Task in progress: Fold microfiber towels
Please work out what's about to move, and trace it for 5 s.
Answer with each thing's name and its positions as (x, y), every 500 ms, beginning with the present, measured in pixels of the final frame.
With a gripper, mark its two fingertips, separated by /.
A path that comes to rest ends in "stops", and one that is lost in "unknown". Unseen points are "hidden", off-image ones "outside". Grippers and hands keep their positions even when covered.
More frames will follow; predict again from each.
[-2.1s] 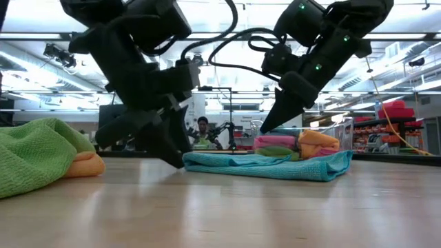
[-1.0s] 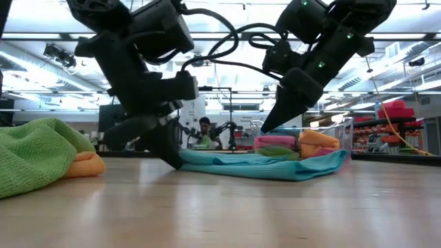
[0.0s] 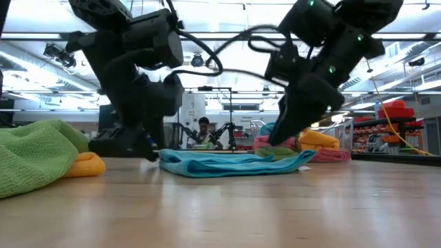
turquoise microfiber towel: (233, 164) (243, 167) (252, 169) (256, 170) (256, 170) (256, 170) (255, 170) (260, 171) (271, 168) (275, 147) (271, 149)
robot's left gripper: (163, 148)/(155, 160) (169, 119)/(164, 131) (164, 116)/(150, 125) (140, 137)/(106, 152) (163, 150)/(132, 170) (172, 151)/(141, 173) (170, 166)/(152, 180) (160, 167)/(156, 169) (160, 135)/(153, 138) (184, 137)/(183, 138) (193, 125)/(193, 125)
robot's right gripper: (272, 144)/(269, 142) (287, 172)/(288, 170) (332, 167)/(328, 170) (328, 117)/(307, 116) (384, 160)/(338, 141) (356, 186)/(323, 159) (344, 179)/(333, 170) (345, 170)/(338, 165) (388, 147)/(375, 146) (356, 117)/(350, 119) (337, 138)/(334, 139)

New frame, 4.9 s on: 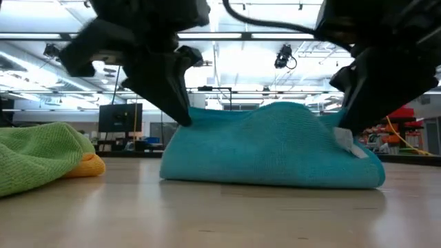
turquoise microfiber towel: (271, 149) (268, 152) (265, 155) (266, 158) (265, 159) (268, 160) (269, 160) (273, 162) (274, 162) (276, 163) (278, 163)
robot's left gripper: (190, 124)/(189, 124) (200, 131)/(199, 132) (204, 136)/(203, 137) (212, 139)/(211, 139) (212, 139)/(211, 140) (213, 142)/(212, 143) (214, 141)/(213, 143) (211, 137)/(208, 144) (227, 117)/(222, 125) (226, 152)/(222, 159) (220, 155)/(217, 160)
robot's right gripper: (342, 137)/(339, 137) (334, 142)/(332, 142) (331, 141)/(331, 142) (335, 143)/(335, 143) (333, 146)/(332, 146) (341, 151)/(341, 151) (338, 152)/(339, 151) (352, 158)/(351, 154) (343, 156)/(342, 151) (342, 157)/(342, 151) (367, 161)/(362, 151)

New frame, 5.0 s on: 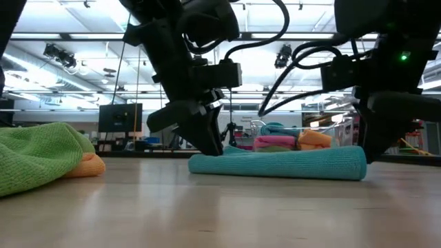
turquoise microfiber towel: (278, 163) (274, 163) (274, 163) (274, 163) (274, 163) (271, 165) (266, 167) (261, 170) (254, 171) (214, 173) (178, 174)
robot's left gripper: (220, 155)/(217, 160) (222, 133)/(219, 137) (225, 128)/(218, 136) (242, 116)/(238, 120) (229, 126)/(225, 126) (194, 141)/(182, 145) (186, 134)/(167, 137) (192, 108)/(168, 107) (203, 115)/(182, 115) (170, 112)/(137, 112) (155, 107)/(112, 107)
robot's right gripper: (367, 161)/(362, 151) (347, 107)/(343, 104) (323, 91)/(319, 89) (329, 101)/(325, 99) (346, 153)/(340, 148) (346, 165)/(340, 161) (339, 178)/(333, 176) (330, 140)/(322, 138) (333, 166)/(325, 163) (290, 189)/(281, 183) (292, 141)/(279, 137)

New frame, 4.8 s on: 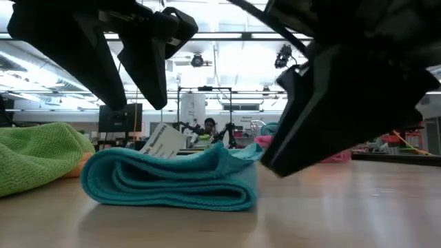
turquoise microfiber towel: (178, 174) (178, 174) (178, 174) (178, 174) (177, 169) (179, 159) (184, 153) (199, 169) (195, 161) (197, 142) (205, 146)
robot's left gripper: (159, 106)/(117, 106) (155, 111)/(115, 111) (133, 120)/(94, 119) (129, 120)/(92, 119) (95, 115)/(51, 113) (49, 106)/outside (148, 94)/(135, 100) (172, 121)/(168, 125) (198, 145)/(196, 145) (183, 171)/(182, 172) (181, 177)/(179, 178)
robot's right gripper: (278, 165)/(269, 159) (295, 145)/(265, 126) (269, 188)/(220, 131) (235, 207)/(201, 168) (224, 189)/(220, 185) (213, 140)/(212, 139) (221, 117)/(220, 117) (244, 139)/(243, 139) (238, 136)/(237, 136) (242, 110)/(240, 110) (248, 101)/(246, 102)

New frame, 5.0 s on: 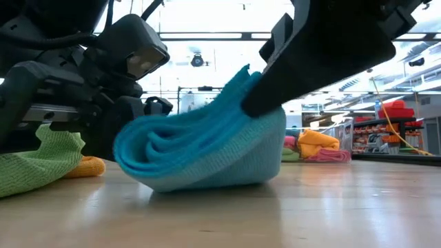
turquoise microfiber towel: (205, 146) (203, 126) (217, 135) (226, 140) (226, 141) (226, 142) (225, 143) (225, 143) (224, 137) (223, 139) (222, 145)
robot's left gripper: (180, 177)/(179, 178) (180, 177)/(179, 178) (183, 163)/(181, 164) (187, 147)/(186, 149) (175, 162)/(174, 162) (173, 163)/(172, 164) (175, 165)/(168, 172) (180, 164)/(152, 177) (181, 182)/(157, 198) stops
robot's right gripper: (251, 105)/(249, 105) (237, 63)/(237, 65) (247, 91)/(246, 92) (254, 101)/(254, 101) (254, 105)/(254, 105) (247, 106)/(247, 107) (242, 110)/(243, 110) (244, 112)/(245, 112) (241, 85)/(242, 85) (245, 108)/(246, 108) (230, 122)/(231, 122)

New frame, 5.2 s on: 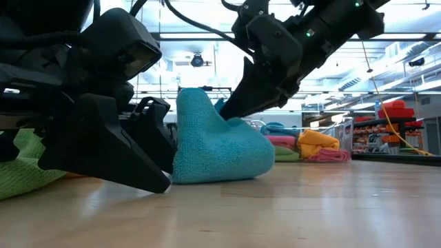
turquoise microfiber towel: (220, 145) (220, 156) (219, 159) (220, 157) (220, 155) (219, 155) (217, 157) stops
robot's left gripper: (179, 184)/(155, 201) (179, 185)/(155, 202) (179, 185)/(156, 202) (179, 185)/(156, 201) (180, 184)/(158, 199) (181, 182)/(160, 196) (182, 181)/(161, 196) (177, 165)/(152, 179) (140, 119)/(107, 116) (165, 120)/(143, 120) (164, 120)/(143, 121)
robot's right gripper: (222, 118)/(223, 118) (222, 146)/(222, 145) (220, 153)/(221, 153) (221, 152)/(227, 151) (224, 89)/(226, 94) (199, 111)/(200, 113) (178, 153)/(180, 150) (180, 162)/(181, 158) (182, 164)/(184, 161) (182, 162)/(185, 160) (183, 140)/(184, 140)

